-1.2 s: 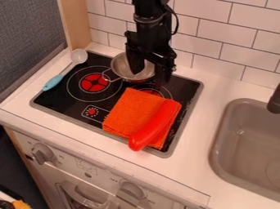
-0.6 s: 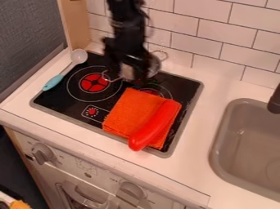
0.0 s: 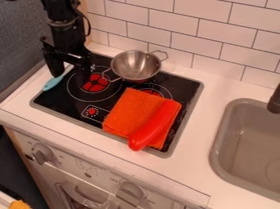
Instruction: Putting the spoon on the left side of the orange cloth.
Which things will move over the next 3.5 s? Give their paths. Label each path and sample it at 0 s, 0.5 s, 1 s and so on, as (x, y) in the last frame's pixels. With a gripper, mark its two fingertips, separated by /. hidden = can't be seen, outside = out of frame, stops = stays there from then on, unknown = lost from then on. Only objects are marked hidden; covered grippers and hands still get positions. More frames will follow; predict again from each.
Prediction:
white spoon with blue handle: (65, 70) (65, 70) (65, 70) (67, 73) (71, 82) (75, 91) (87, 100) (90, 101)
black robot gripper: (57, 75)/(80, 86) (41, 78)/(67, 86) (38, 82)/(62, 89) (50, 84)/(62, 90) (53, 95)/(66, 100) (57, 105)/(70, 109) (67, 114)/(81, 119) (63, 109)/(89, 117)

